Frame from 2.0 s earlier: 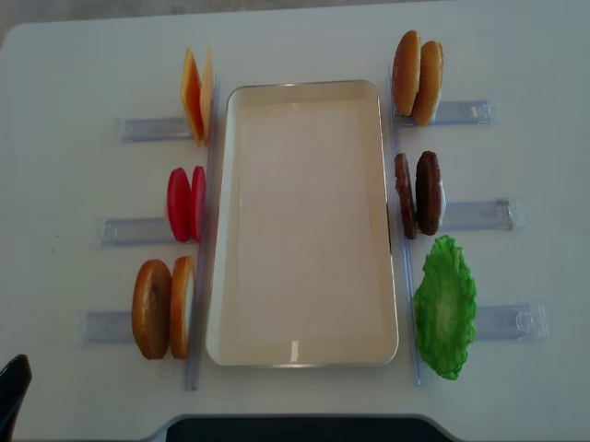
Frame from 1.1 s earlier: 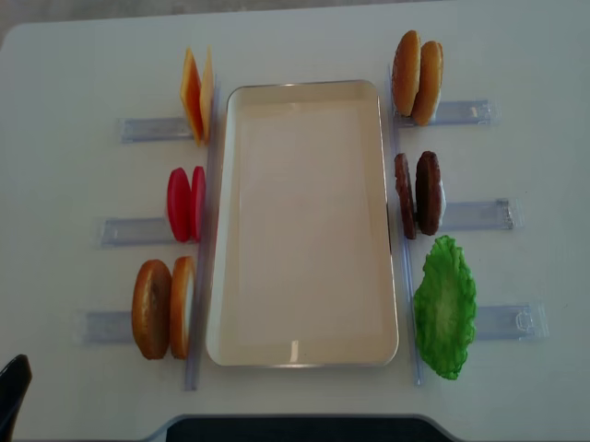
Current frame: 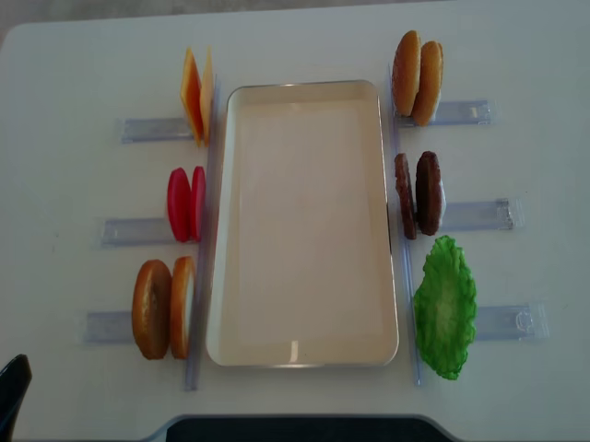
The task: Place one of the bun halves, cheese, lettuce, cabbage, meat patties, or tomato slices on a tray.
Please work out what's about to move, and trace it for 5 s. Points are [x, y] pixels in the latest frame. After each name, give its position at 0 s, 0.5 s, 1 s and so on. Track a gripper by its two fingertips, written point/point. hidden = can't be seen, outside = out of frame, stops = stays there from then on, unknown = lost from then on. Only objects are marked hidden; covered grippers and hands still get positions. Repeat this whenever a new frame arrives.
black robot gripper: [25, 359]/[20, 363] [21, 353]/[17, 358] [36, 304]/[31, 309] [75, 239]/[69, 242] [104, 223]/[95, 226] [150, 236]/[140, 238] [175, 264]/[159, 263] [179, 271]/[158, 271] [179, 274]/[154, 276] [184, 280]/[154, 283] [192, 295]/[164, 296]

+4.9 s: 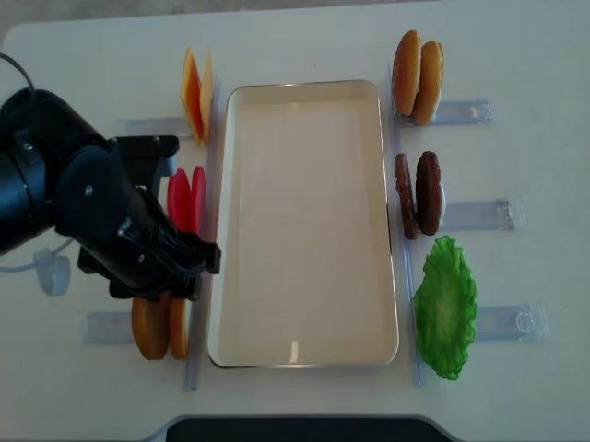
bun half with white cut face: [183, 308] [183, 308] [181, 308] [176, 292] [173, 244] [208, 222] [296, 192] [306, 190] [309, 217] [308, 237] [314, 255]
black robot gripper: [192, 294]/[163, 295] [196, 304]/[167, 304] [190, 307]/[169, 307] [181, 292]/[163, 292] [173, 245]/[158, 245] [206, 222]/[192, 225] [293, 191]/[279, 197] [303, 190]/[291, 197] [307, 216]/[296, 222] [306, 235]/[296, 241] [312, 252]/[302, 257]

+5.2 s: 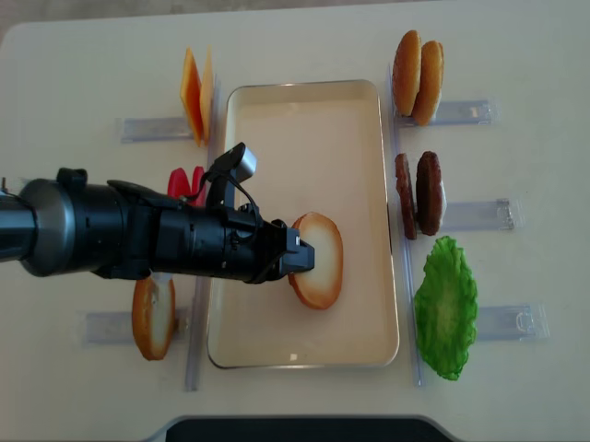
bun half with white cut face: [315, 261] [311, 258] [311, 258] [309, 257] [307, 258] [304, 264] [297, 275] stops
black robot gripper: [313, 258]/[303, 262] [309, 255]/[299, 261] [309, 255]/[299, 261] [309, 254]/[297, 263] [309, 255]/[294, 265] [304, 263]/[287, 272] [286, 270]/[266, 275] [264, 242]/[244, 248] [180, 234]/[158, 233] [147, 225]/[124, 223] [81, 205]/[60, 202]

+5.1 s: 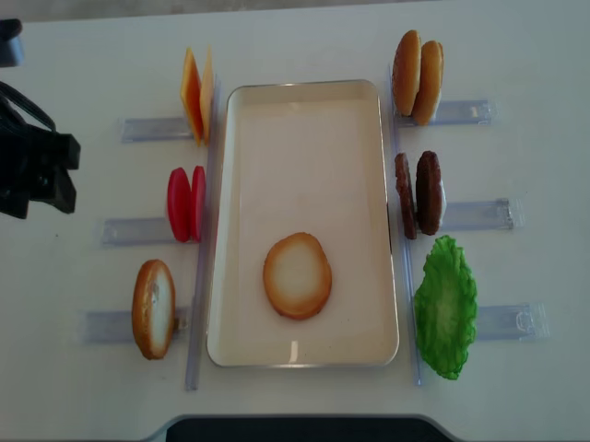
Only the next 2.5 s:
black robot gripper: [71, 202]/[50, 199] [70, 223]/[49, 221] [55, 278]/[38, 281] [39, 334]/[27, 340] [29, 354]/[19, 364] [13, 355]/[6, 365]

